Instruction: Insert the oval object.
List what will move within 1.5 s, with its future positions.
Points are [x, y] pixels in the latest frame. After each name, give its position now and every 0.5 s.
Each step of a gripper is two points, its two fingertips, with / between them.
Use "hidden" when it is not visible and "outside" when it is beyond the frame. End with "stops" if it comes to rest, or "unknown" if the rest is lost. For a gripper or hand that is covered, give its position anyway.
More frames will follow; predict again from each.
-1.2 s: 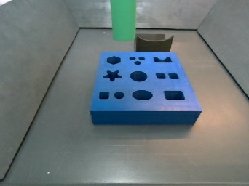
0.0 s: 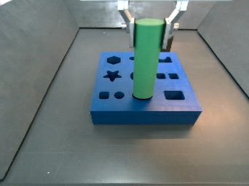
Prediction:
green oval peg: [147, 58] [146, 59] [149, 61] [143, 65]
robot gripper: [132, 47]/[164, 49] [132, 49]/[163, 50] [135, 51]/[167, 52] [129, 58]/[158, 60]

